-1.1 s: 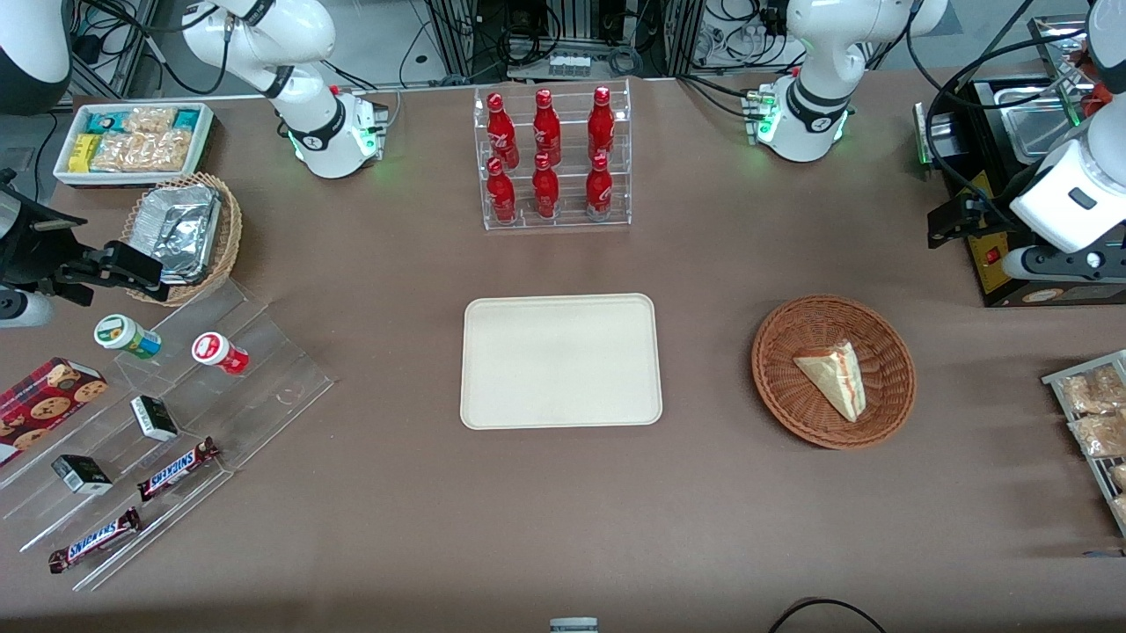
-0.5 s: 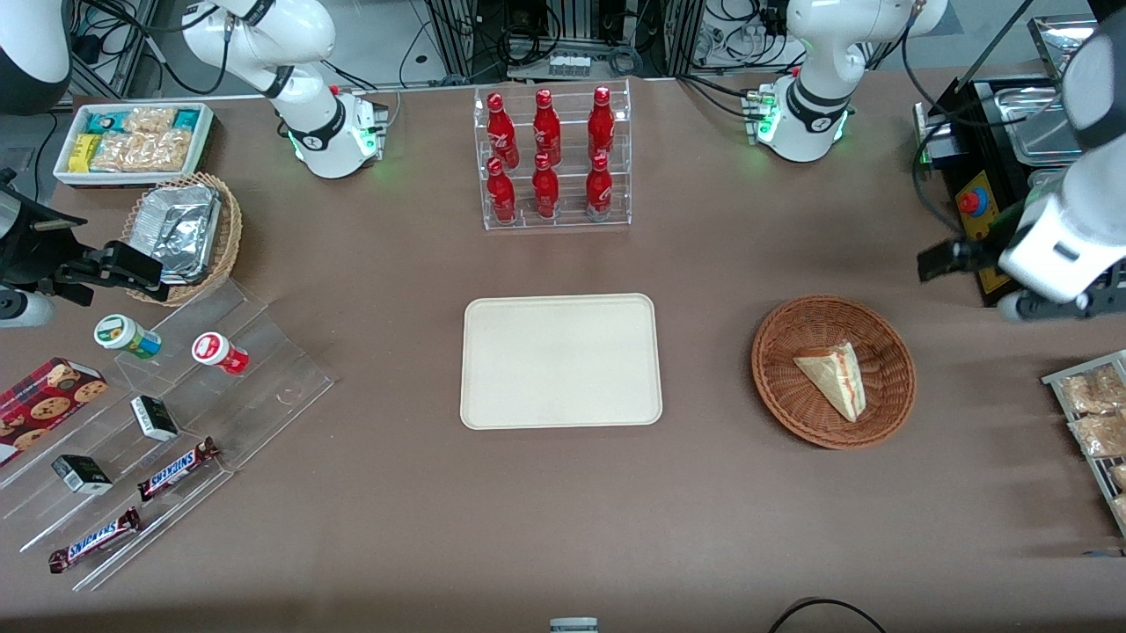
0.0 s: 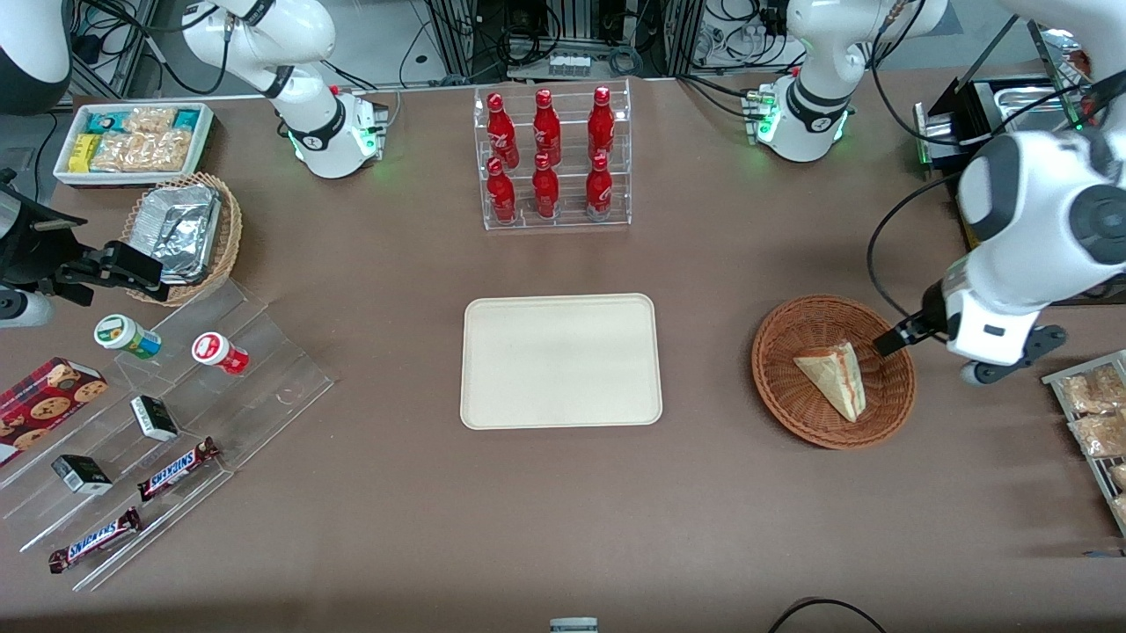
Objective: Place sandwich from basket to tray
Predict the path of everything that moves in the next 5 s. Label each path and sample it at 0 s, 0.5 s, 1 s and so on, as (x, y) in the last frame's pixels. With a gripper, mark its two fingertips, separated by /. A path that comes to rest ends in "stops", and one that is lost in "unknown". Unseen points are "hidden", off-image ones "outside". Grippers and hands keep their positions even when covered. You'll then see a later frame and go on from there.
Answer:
triangular wrapped sandwich: (836, 378) (836, 378) (836, 378) (838, 378) (822, 344) (731, 337) (618, 340) (578, 362) (559, 356) stops
gripper: (881, 349)/(928, 322) (837, 363)/(872, 333) (820, 369)/(852, 342) (831, 367)/(842, 359) (830, 320)/(837, 316) (705, 277)/(714, 275) (590, 294)/(598, 293) (568, 340)/(575, 339) (553, 331)/(560, 330) (549, 335)/(565, 333) (556, 345)/(606, 333)

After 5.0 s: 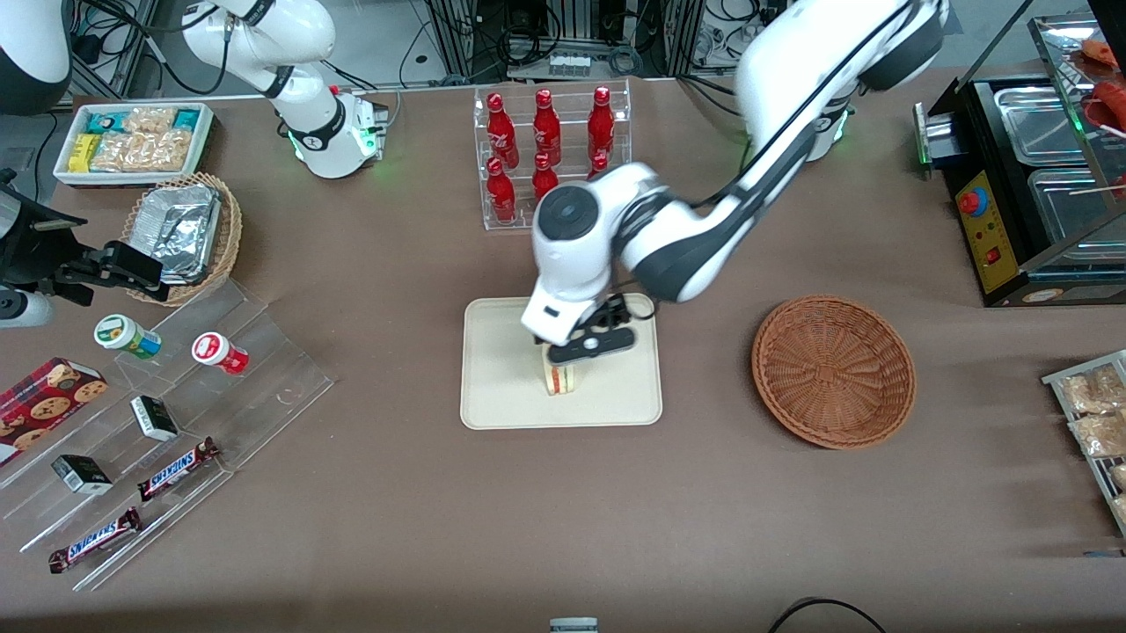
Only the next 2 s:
gripper: (559, 345)/(610, 331) (676, 317)/(733, 291) (825, 289)/(891, 269) (934, 270)/(1004, 262) (944, 244)/(1014, 243)

